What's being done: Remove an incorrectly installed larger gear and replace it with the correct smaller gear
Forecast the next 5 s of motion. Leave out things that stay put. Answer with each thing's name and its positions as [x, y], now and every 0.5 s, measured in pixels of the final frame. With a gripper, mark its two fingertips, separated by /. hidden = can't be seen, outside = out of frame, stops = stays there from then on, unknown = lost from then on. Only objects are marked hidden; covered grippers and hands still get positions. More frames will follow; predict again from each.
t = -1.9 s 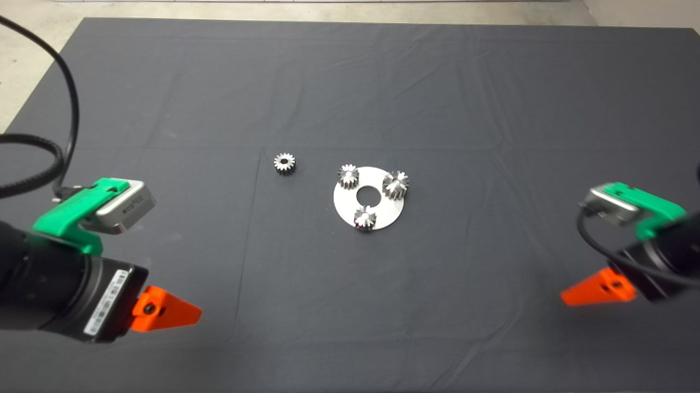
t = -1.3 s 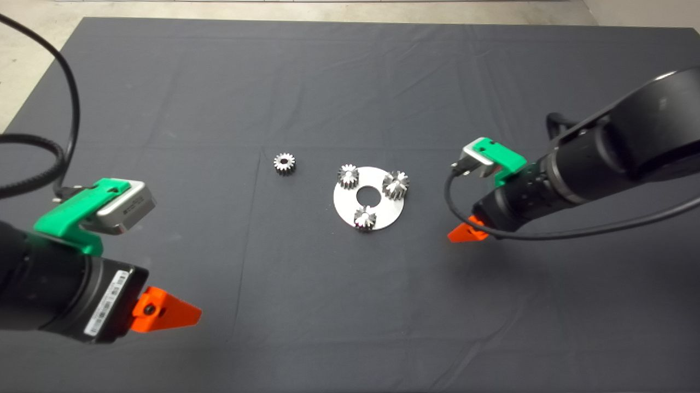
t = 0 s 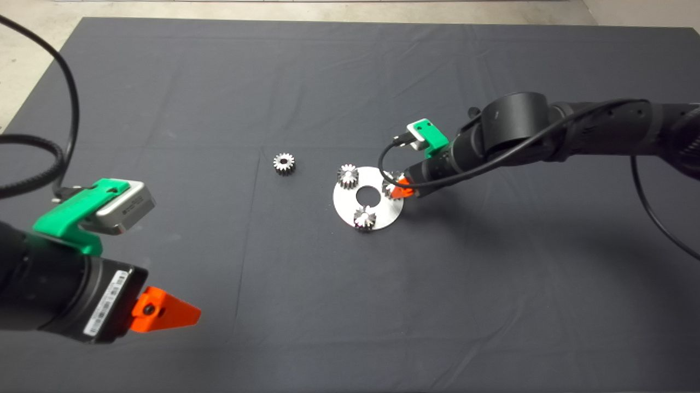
robot's right gripper: [398, 193]/[436, 176] [380, 196]/[417, 178] [375, 198]/[410, 176] [381, 194]/[415, 174] [382, 192]/[413, 174] [384, 191]/[411, 175] [387, 191]/[412, 176] [388, 192]/[410, 179] stops

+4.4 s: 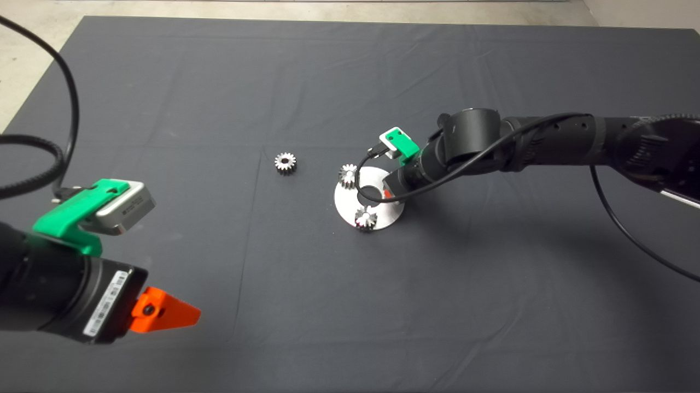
robot's left gripper: [119, 298]/[192, 313] [119, 298]/[192, 313] [119, 299]/[192, 314] [119, 300]/[192, 315] [120, 303]/[192, 318] [120, 305]/[192, 320] [122, 290]/[193, 306] [206, 180]/[269, 196] [245, 121]/[303, 133] [249, 150]/[304, 159] [257, 150]/[312, 158]
robot's right gripper: [389, 192]/[406, 181] [390, 194]/[406, 183] [390, 188]/[407, 176] [394, 174]/[411, 163] [450, 173]/[469, 164] [456, 213]/[473, 203] [456, 214]/[475, 203] [453, 214]/[474, 201] [472, 194]/[500, 180] [537, 257]/[572, 236] [597, 293]/[638, 268]

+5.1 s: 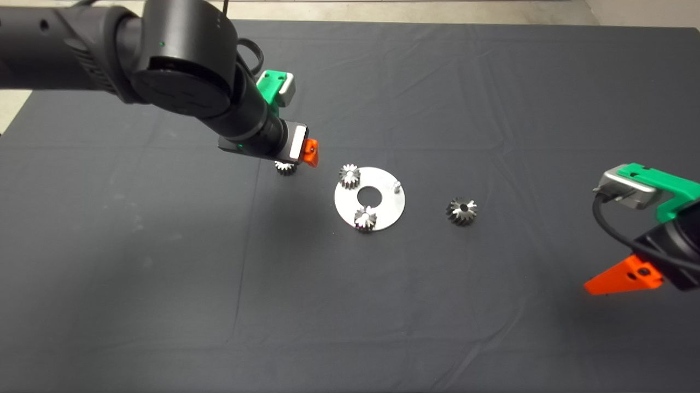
robot's left gripper: [257, 152]/[312, 160] [257, 158]/[309, 164] [254, 156]/[302, 158] [263, 159]/[308, 159] [263, 159]/[303, 158] [265, 158]/[299, 158] [270, 164]/[302, 164] [273, 168]/[301, 168] stops
robot's right gripper: [596, 291]/[638, 265] [589, 271]/[635, 239] [588, 272]/[633, 239] [590, 271]/[637, 239] [591, 268]/[638, 236] [595, 264]/[643, 233] stops

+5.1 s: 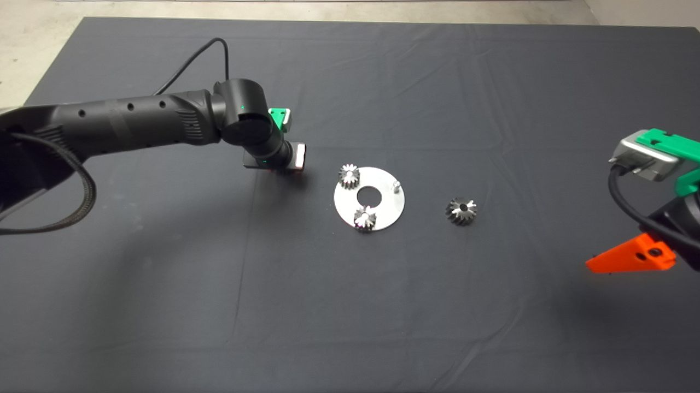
small metal gear: [284, 163] [284, 163] [284, 163] [286, 163] [291, 163] [297, 161] [310, 152] [339, 135] [377, 151] [392, 161] [392, 166]
robot's left gripper: [276, 168]/[297, 169] [277, 168]/[296, 168] [278, 167]/[297, 168] [281, 164]/[297, 164] [282, 163]/[297, 163] [299, 164]/[312, 166] [291, 140]/[305, 142] [323, 123]/[338, 126] [371, 146]/[387, 150] [385, 151]/[401, 155] [386, 167]/[402, 169]

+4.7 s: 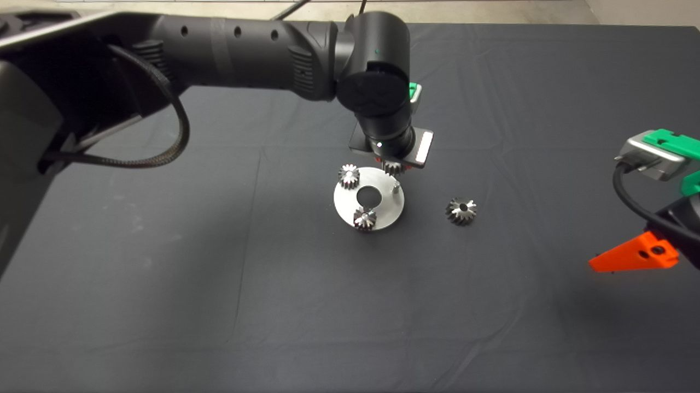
small metal gear: [393, 165] [392, 168] [396, 174] [398, 177] [397, 178] [395, 177] [393, 177] [391, 176] [390, 179] stops
robot's left gripper: [388, 161]/[404, 164] [388, 164]/[403, 167] [393, 164]/[408, 168] [400, 166]/[414, 173] [397, 165]/[411, 171] [393, 170]/[406, 176] [392, 169]/[406, 175] [390, 168]/[404, 174] [389, 174]/[402, 180] stops

